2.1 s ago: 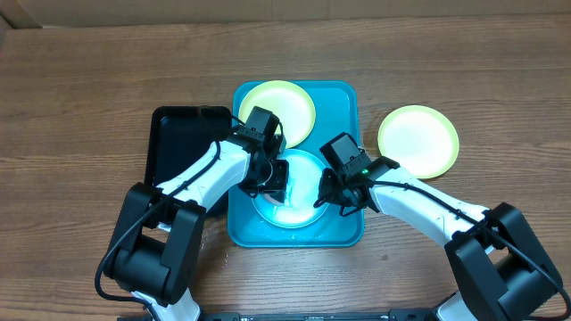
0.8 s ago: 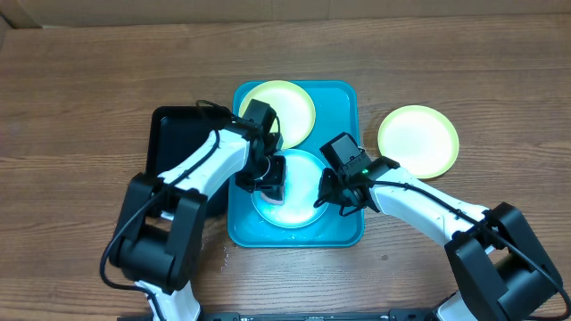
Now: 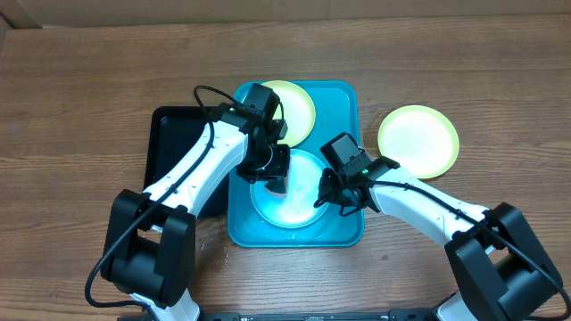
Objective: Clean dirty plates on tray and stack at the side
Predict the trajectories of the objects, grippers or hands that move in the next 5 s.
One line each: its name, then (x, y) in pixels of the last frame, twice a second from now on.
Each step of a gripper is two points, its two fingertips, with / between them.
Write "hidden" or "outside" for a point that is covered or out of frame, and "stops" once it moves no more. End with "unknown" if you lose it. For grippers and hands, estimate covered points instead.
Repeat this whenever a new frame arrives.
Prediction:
green sponge: (277, 183) (281, 188) (285, 193) (300, 182) (281, 178) (276, 190) (285, 187) (276, 184) (281, 188) (290, 180) (251, 178)
robot's left gripper: (279, 177)/(279, 177) (272, 181)/(272, 181) (284, 190)/(284, 190) (305, 173)/(305, 173) (281, 172)/(281, 172) (274, 186)/(274, 186) (288, 187)/(288, 187) (277, 176)/(277, 176) (280, 188)/(280, 188) (301, 173)/(301, 173) (250, 175)/(250, 175)

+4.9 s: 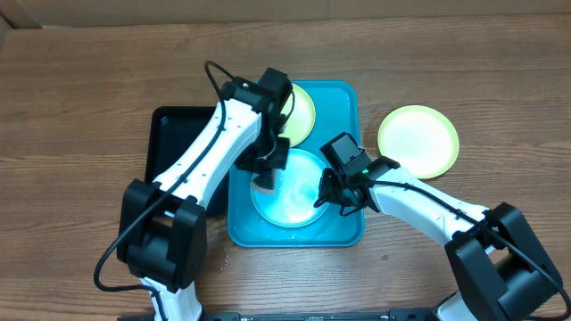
green sponge: (264, 178) (213, 178) (179, 175) (179, 178) (180, 176) stops
robot's left gripper: (266, 173)/(267, 173) (211, 173)/(211, 173) (174, 170)/(174, 170) (175, 176)/(175, 176) (177, 170)/(177, 170) (175, 176)/(189, 172) (160, 163)/(186, 154) (131, 142)/(169, 127) (123, 145)/(172, 126) stops

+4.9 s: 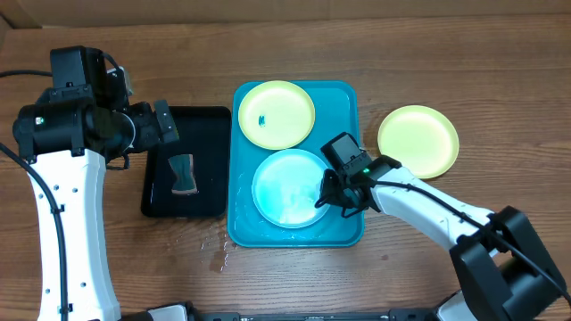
light blue plate: (292, 188) (294, 188) (295, 191) (295, 191) (291, 188) (291, 188) (291, 185) (283, 169) (275, 153) (242, 145) (218, 152)
robot's right gripper: (333, 195)/(333, 195) (335, 192)/(335, 192) (331, 195)/(340, 197) (327, 189)/(338, 192) (332, 192)/(333, 192) (327, 191)/(337, 193) (333, 195)/(333, 196) (334, 186)/(335, 186) (319, 161)/(319, 161) (287, 152)/(287, 152) (260, 154)/(260, 154)

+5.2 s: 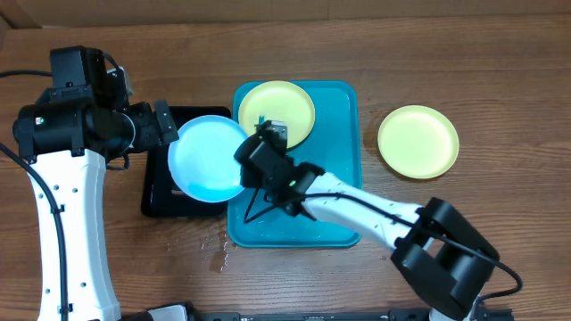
light blue plate: (211, 159) (198, 159) (180, 151) (183, 137) (183, 136) (183, 136) (183, 136) (183, 136) (194, 133) (211, 127) (229, 121)
robot's right gripper: (255, 161)/(255, 161) (241, 148)/(241, 148) (222, 142)/(223, 142) (216, 135)/(216, 135) (217, 134)/(217, 134) (217, 134)/(217, 134) (217, 134)/(217, 134) (217, 134)/(217, 134) (219, 136)/(219, 135) (235, 137)/(235, 137) (257, 132)/(257, 132)

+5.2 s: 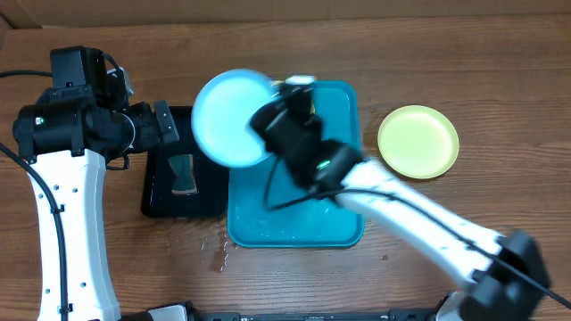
light blue plate: (236, 119) (341, 115) (421, 122) (415, 143) stops
robot's right gripper: (294, 114)/(294, 114) (407, 117)/(407, 117) (456, 149)/(456, 149) (447, 159)/(453, 166) (432, 153)/(457, 179) (389, 148)/(417, 163) (327, 95)/(369, 105) (322, 82)/(365, 91) (314, 97)/(352, 104) (311, 108)/(338, 113) (309, 114)/(324, 116)

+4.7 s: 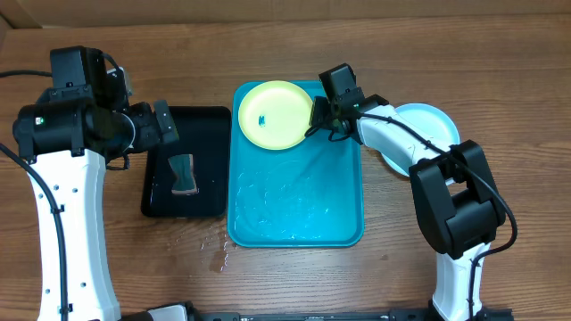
yellow plate with blue stain: (277, 115) (277, 115) (286, 131) (292, 151) (294, 168) (293, 168) (290, 171) (292, 171) (293, 174) (293, 171) (292, 166)
robot's right gripper: (315, 113)/(332, 116) (311, 118)/(320, 120) (322, 131)/(322, 131) (338, 155)/(338, 155) (324, 173)/(338, 176) (327, 179)/(336, 180) (321, 173)/(332, 175) (335, 175)/(335, 175) (332, 175)/(340, 176) (335, 175)/(336, 175) (333, 173)/(336, 174)

